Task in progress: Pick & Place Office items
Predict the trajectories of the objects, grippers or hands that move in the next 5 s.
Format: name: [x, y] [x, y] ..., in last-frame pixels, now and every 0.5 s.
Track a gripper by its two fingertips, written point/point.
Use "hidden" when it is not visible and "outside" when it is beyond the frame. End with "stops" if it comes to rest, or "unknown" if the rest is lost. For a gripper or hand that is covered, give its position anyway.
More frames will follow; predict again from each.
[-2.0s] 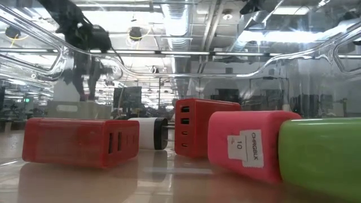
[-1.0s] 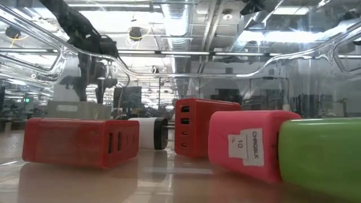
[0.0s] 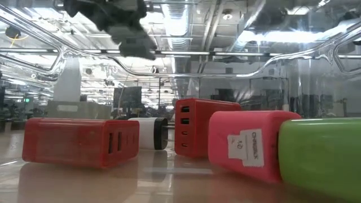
robot's left gripper: [155, 60]/[156, 51] [162, 29]/[163, 18] [149, 33]/[150, 24] [140, 19]/[138, 5] [140, 18]/[138, 4] [157, 56]/[160, 53] [163, 45]/[167, 40] [161, 40]/[163, 34] [142, 66]/[148, 67] [164, 78]/[172, 72] [186, 101]/[196, 89]
robot's right gripper: [253, 23]/[253, 31] [256, 94]/[256, 94] [243, 115]/[242, 118] [237, 133]/[237, 133] [215, 131]/[215, 131] [219, 111]/[219, 111] [228, 132]/[228, 132] [199, 129]/[199, 129] [193, 95]/[193, 95] [232, 32]/[233, 39] [246, 22]/[245, 35]

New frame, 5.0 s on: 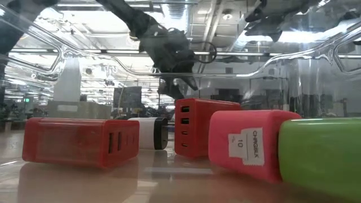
robot's left gripper: [186, 101]/[196, 89] [170, 106]/[183, 95] [165, 103]/[176, 98] [180, 114]/[194, 105] [187, 114]/[203, 103] [175, 117]/[193, 107] [176, 118]/[194, 106] [167, 119]/[186, 106] [173, 66]/[168, 70] [167, 98]/[153, 103] [174, 115]/[159, 118]
robot's right gripper: [246, 22]/[245, 35] [250, 14]/[247, 28] [249, 13]/[247, 27] [250, 9]/[246, 23] [253, 3]/[248, 19] [254, 3]/[248, 19] [254, 5]/[249, 20] [256, 7]/[250, 21] [256, 1]/[250, 17] [253, 8]/[249, 23] [250, 18]/[247, 30]

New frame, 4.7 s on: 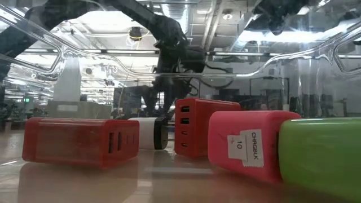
robot's left gripper: [166, 110]/[152, 114] [181, 116]/[167, 120] [185, 118]/[173, 121] [182, 121]/[172, 122] [184, 120]/[176, 122] [181, 121]/[175, 121] [180, 101]/[179, 102] [187, 100]/[187, 100] [176, 110]/[176, 110] [168, 90]/[168, 90] [171, 60]/[171, 60]
robot's right gripper: [253, 13]/[249, 26] [249, 20]/[246, 31] [249, 16]/[246, 29] [247, 14]/[244, 26] [247, 14]/[244, 26] [246, 13]/[243, 25] [246, 13]/[243, 25] [244, 16]/[242, 28] [244, 15]/[242, 27] [245, 16]/[242, 27] [248, 28]/[247, 38]

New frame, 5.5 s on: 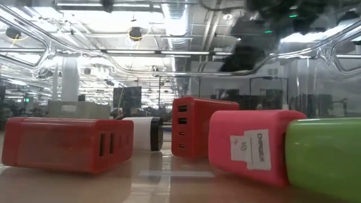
flat blue package: [169, 129] [169, 129] [169, 129] hidden hidden hidden hidden hidden hidden hidden [217, 87]
robot's right gripper: [222, 72]/[223, 72] [175, 102]/[175, 102] [170, 116]/[170, 116] [179, 124]/[179, 124] [194, 132]/[194, 132] [218, 135]/[218, 135] [215, 98]/[221, 98] [212, 130]/[228, 129] [212, 138]/[226, 134] [217, 136]/[222, 134] [225, 96]/[229, 98]

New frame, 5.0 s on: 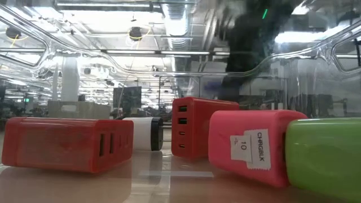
flat blue package: [217, 87] hidden hidden hidden hidden hidden hidden hidden hidden [147, 10] [115, 56]
robot's left gripper: outside outside outside outside outside outside outside outside outside outside [105, 51]/[106, 50]
robot's right gripper: [225, 96]/[229, 98] outside outside outside outside outside outside outside outside outside outside

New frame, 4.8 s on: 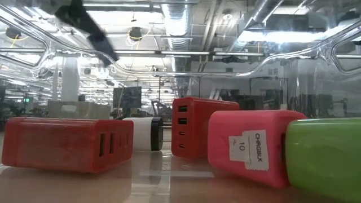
flat blue package: [102, 47] [135, 69] [106, 87] [91, 83] [89, 99] hidden hidden hidden hidden hidden hidden
robot's left gripper: [106, 36]/[107, 35] [137, 65]/[140, 64] [109, 86]/[111, 86] [93, 83]/[96, 83] [91, 96]/[94, 97] [90, 97]/[96, 98] [100, 90]/[107, 90] [110, 56]/[106, 47] [104, 42]/[97, 35] [87, 43]/[77, 36] [90, 53]/[81, 48]
robot's right gripper: outside outside outside/[321, 8] outside/[348, 6] outside/[350, 4] outside/[349, 5] outside/[350, 6] outside/[349, 6] outside/[351, 7] outside/[347, 5] outside

